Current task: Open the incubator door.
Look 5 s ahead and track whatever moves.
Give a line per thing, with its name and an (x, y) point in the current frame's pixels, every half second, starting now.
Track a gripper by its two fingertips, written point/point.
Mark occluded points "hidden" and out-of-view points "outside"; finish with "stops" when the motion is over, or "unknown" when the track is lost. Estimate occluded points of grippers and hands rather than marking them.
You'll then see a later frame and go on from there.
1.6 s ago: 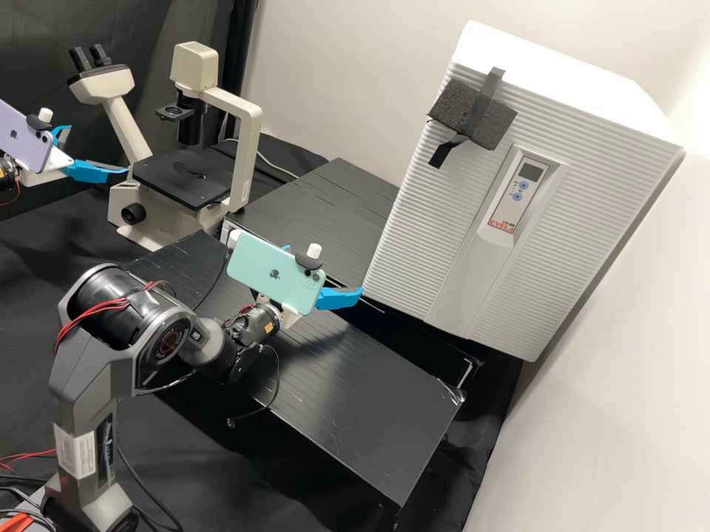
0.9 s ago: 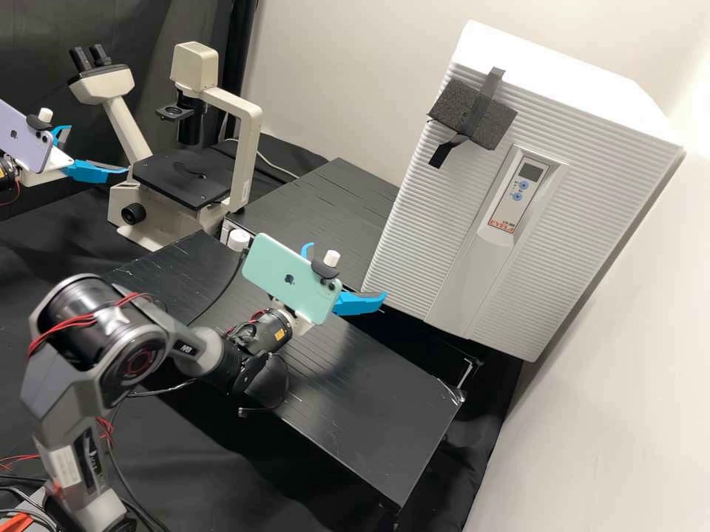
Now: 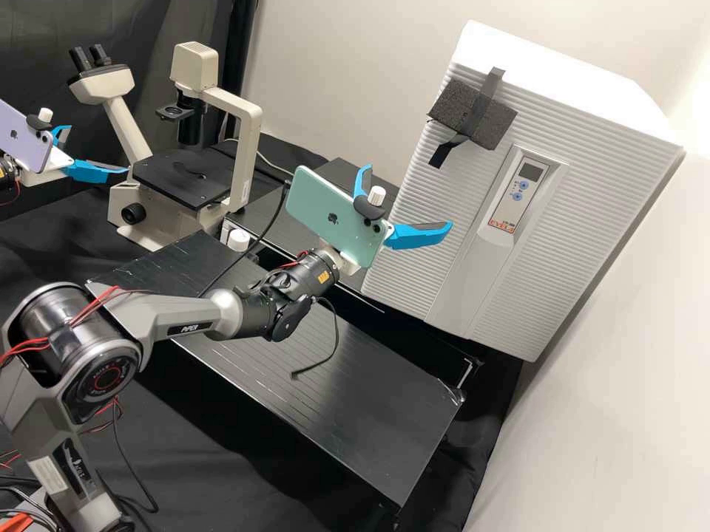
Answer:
robot's right gripper: (445, 230)/(366, 171) (433, 205)/(397, 178) (431, 204)/(396, 179) (437, 208)/(402, 182) (453, 228)/(378, 171) (434, 204)/(400, 180) (439, 208)/(404, 182) (436, 210)/(402, 185) (438, 208)/(402, 184) (439, 215)/(403, 189) (449, 233)/(371, 174)

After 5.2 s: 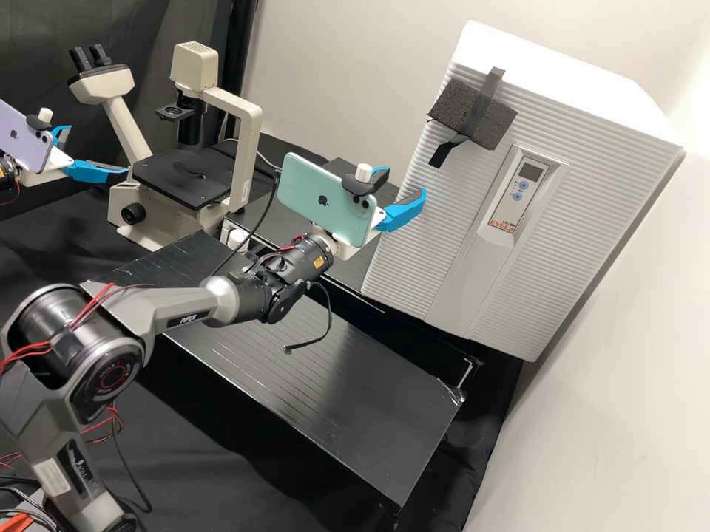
robot's right gripper: (439, 216)/(360, 166) (450, 232)/(377, 178) (435, 214)/(401, 189) (435, 214)/(402, 188) (440, 217)/(406, 191) (438, 225)/(404, 199) (432, 231)/(398, 203) (443, 230)/(367, 175) (434, 216)/(400, 191) (434, 216)/(400, 191) (441, 218)/(407, 192)

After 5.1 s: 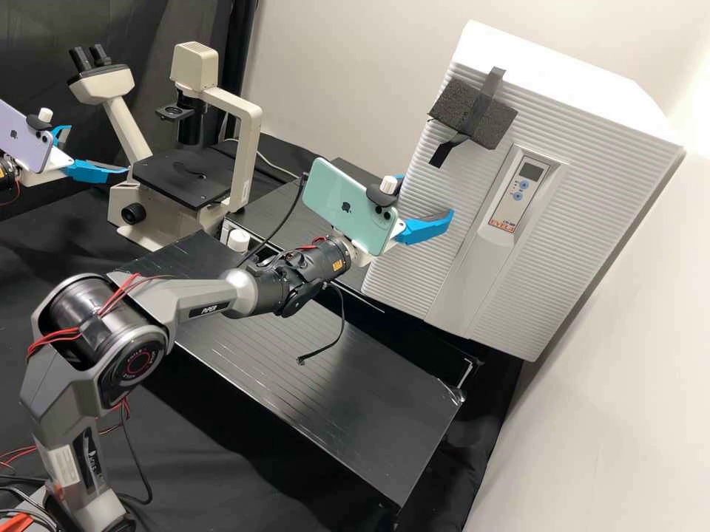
robot's right gripper: (441, 219)/(408, 192) (438, 223)/(405, 197) (438, 230)/(404, 203) (431, 244)/(397, 214) (432, 229)/(355, 172) (439, 230)/(373, 175) (441, 225)/(376, 172) (433, 215)/(403, 189) (432, 216)/(402, 190) (431, 217)/(402, 191) (432, 224)/(403, 196)

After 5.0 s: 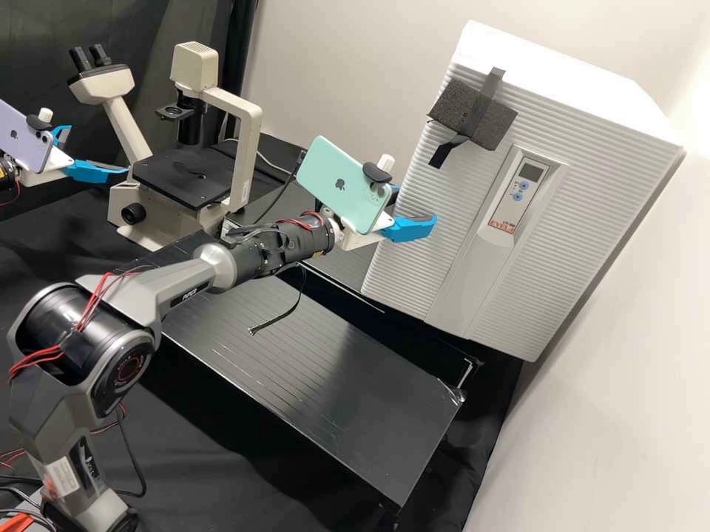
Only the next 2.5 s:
white ribbed incubator door: (509, 214) (510, 217) (514, 231) (520, 240) (527, 249) (534, 258)
robot's right gripper: (432, 224)/(403, 196) (428, 237)/(398, 206) (435, 290)/(376, 209) (439, 305)/(384, 223) (420, 337)/(385, 232) (378, 246)/(307, 168)

